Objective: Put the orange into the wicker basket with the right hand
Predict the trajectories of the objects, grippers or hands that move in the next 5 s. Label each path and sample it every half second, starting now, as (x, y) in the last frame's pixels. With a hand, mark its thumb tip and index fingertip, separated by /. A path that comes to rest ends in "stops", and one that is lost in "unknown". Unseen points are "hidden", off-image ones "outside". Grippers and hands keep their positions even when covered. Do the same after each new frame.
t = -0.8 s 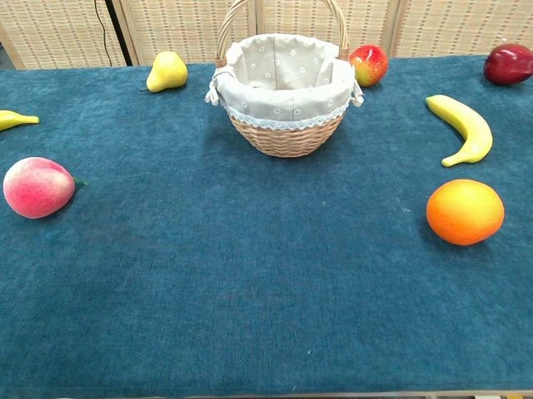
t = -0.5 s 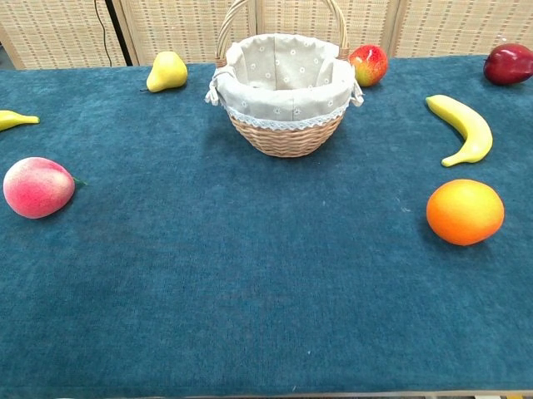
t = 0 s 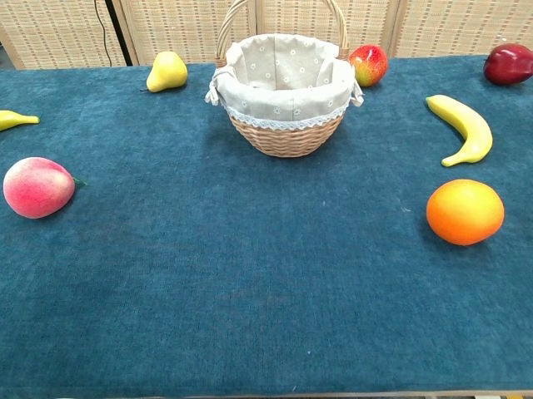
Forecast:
orange: (465, 212) (465, 212) (465, 212) (470, 215) (481, 211) (508, 120) (481, 27) (369, 18) (304, 14) (279, 20) (282, 71)
right robot hand: outside (531, 236)/(464, 128) (494, 245)/(431, 139) (471, 248)/(431, 171) (466, 242)/(446, 189) (491, 156)/(470, 91) (466, 77)/(434, 0) (363, 69)/(322, 2) (303, 55)/(264, 1) (280, 56)/(243, 9) (279, 60)/(235, 2)

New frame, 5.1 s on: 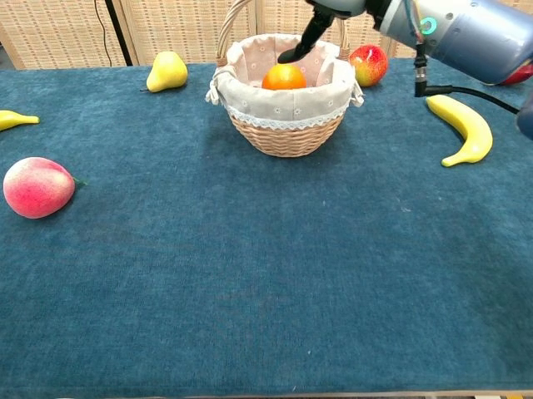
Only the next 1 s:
right robot hand: (279, 60)/(233, 0) (388, 78)/(337, 0) outside

